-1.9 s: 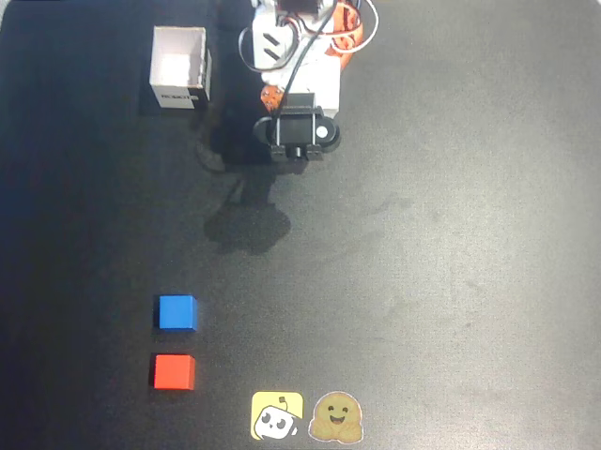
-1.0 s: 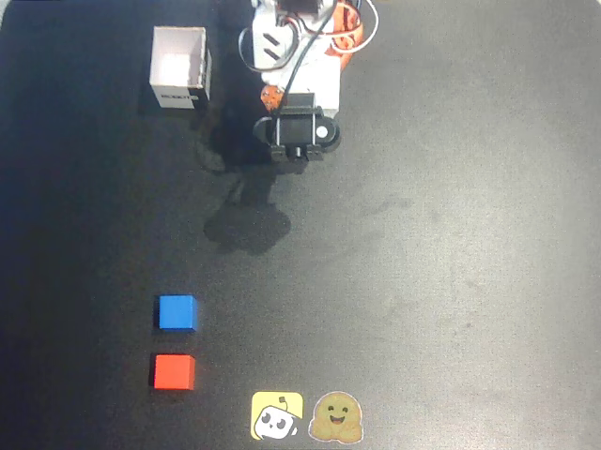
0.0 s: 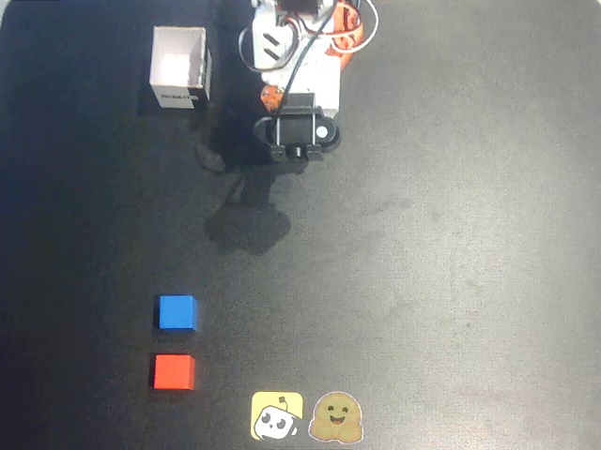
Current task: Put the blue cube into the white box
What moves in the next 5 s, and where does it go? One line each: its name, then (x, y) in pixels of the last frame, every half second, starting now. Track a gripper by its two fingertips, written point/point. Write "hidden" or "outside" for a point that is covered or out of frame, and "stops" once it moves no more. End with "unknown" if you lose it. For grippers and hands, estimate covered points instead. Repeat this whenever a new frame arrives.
blue cube: (177, 312) (177, 312) (177, 312) (177, 312) (177, 312) (177, 312) (177, 312) (177, 312) (179, 312) (188, 307) (149, 243)
gripper: (297, 161)/(297, 161) (297, 161)/(297, 161) (283, 176)/(283, 176) (229, 215)/(229, 215) (172, 279)/(172, 277) (167, 312)/(170, 303) (177, 326)/(186, 293) (182, 334)/(195, 288) (197, 341)/(207, 301) (192, 331)/(198, 308) (146, 284)/(155, 260)

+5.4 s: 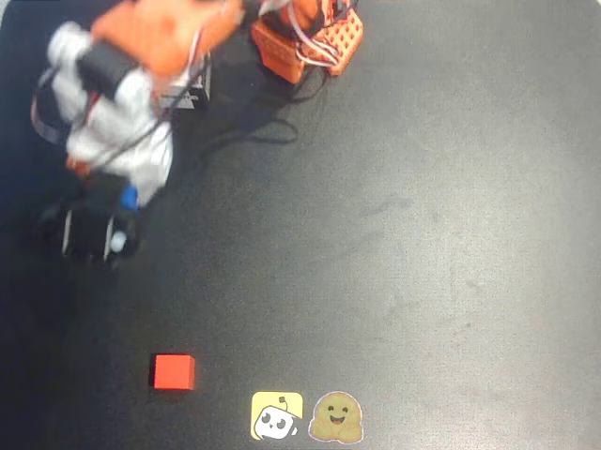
blue cube: (118, 192) (148, 103) (155, 48) (162, 52) (170, 55) (176, 61) (182, 67) stops
gripper: (122, 215)/(132, 191) (144, 139)/(156, 121) (147, 71)/(164, 56) (156, 57)/(175, 44) (171, 69)/(191, 58) (165, 71)/(189, 58) (150, 75)/(150, 75) (214, 168)/(214, 168) (285, 180)/(285, 180) (294, 162)/(294, 162) (294, 162)/(294, 162)

